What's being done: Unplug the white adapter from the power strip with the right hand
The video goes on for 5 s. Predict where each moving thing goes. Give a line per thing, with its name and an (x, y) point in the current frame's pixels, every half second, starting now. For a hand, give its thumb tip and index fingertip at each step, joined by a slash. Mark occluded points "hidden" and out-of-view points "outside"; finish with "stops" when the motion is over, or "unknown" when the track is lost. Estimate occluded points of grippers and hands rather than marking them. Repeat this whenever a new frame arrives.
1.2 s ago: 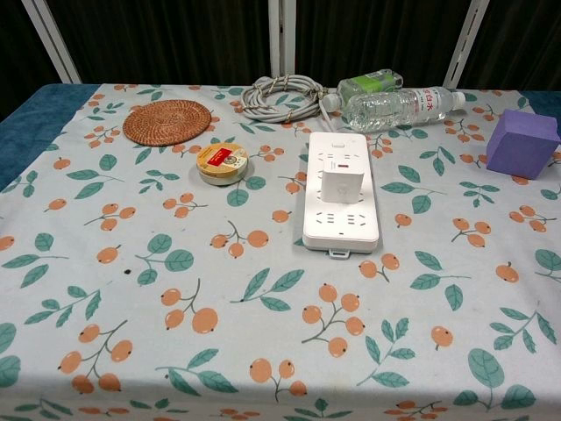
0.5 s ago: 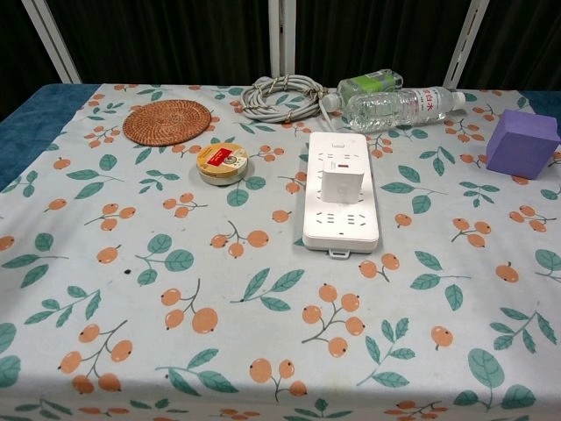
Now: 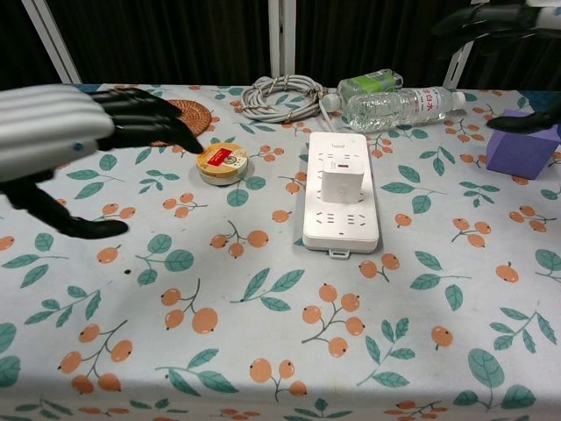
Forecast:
white adapter: (343, 180) (343, 180) (343, 180) (343, 180) (341, 179) (345, 178) (353, 177) (359, 176) (363, 175) (354, 174) (357, 164)
white power strip: (341, 191) (341, 191) (341, 191) (341, 191) (340, 191) (344, 191) (349, 190) (353, 188) stops
left hand: (127, 228)/(202, 151) (235, 266)/(311, 208) (267, 281)/(337, 227) (279, 288)/(345, 232) (283, 289)/(349, 232) (286, 289)/(352, 232) (288, 286)/(353, 229) (289, 285)/(354, 228) stops
right hand: (487, 124)/(440, 57) (390, 162)/(355, 115) (363, 182)/(333, 143) (348, 194)/(324, 160) (334, 196)/(318, 171) (337, 195)/(322, 179) (345, 192)/(330, 178) (354, 186)/(338, 171) (359, 180)/(344, 164) (347, 177)/(332, 161) (344, 167)/(331, 151)

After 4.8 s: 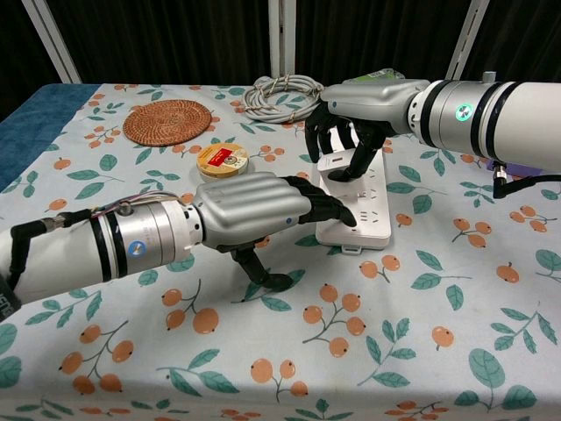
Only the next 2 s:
white adapter: (341, 173) (395, 156) (476, 163) (434, 182) (438, 181)
left hand: (293, 282)/(355, 225) (282, 269)/(345, 210) (224, 207)/(280, 136) (132, 149)/(172, 72) outside
right hand: (328, 176)/(316, 161) (382, 156)/(369, 141) (470, 157)/(453, 138) (458, 168)/(432, 130) outside

